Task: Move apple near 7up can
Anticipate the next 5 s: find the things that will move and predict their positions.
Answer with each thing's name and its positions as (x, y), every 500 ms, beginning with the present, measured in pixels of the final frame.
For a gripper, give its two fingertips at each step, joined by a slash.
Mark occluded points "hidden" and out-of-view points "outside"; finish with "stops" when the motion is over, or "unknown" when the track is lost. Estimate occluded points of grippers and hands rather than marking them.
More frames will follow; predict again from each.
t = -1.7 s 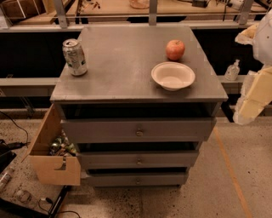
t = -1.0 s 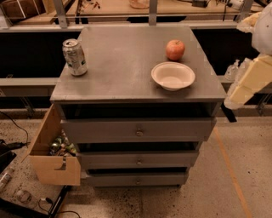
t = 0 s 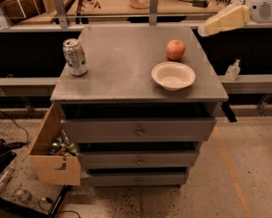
robot gripper with yellow fingers: (200, 32)/(232, 0) (194, 16)/(222, 0) (188, 16)/(214, 4) (181, 25)/(206, 9) (174, 34)/(198, 15) (170, 40)/(192, 22) (166, 45)/(185, 28) (164, 53)/(183, 35) (161, 58)/(178, 39) (159, 59)/(172, 42) (159, 55)/(168, 44)

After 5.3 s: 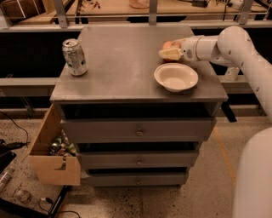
red apple: (171, 51) (171, 51) (170, 51) (176, 39) (183, 24) (166, 31) (150, 39) (131, 45) (119, 53) (106, 61) (100, 65)
robot gripper with yellow fingers: (160, 53)/(166, 45) (160, 53)/(165, 45) (159, 53)/(164, 45) (165, 42)/(170, 32) (171, 28)/(177, 17) (154, 36)/(159, 24) (137, 43)/(142, 31) (119, 50)/(125, 38) (107, 59)/(112, 46) (95, 67)/(100, 54) (90, 71)/(94, 58)

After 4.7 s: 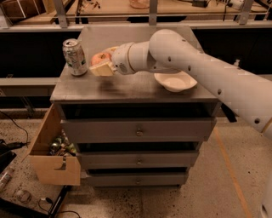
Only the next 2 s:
red apple: (102, 63) (100, 65) (97, 67) (95, 68) (94, 69)
robot gripper with yellow fingers: (91, 70)/(96, 57) (89, 71)/(93, 59) (87, 73)/(91, 61) (84, 75)/(89, 62) (82, 76)/(88, 63)

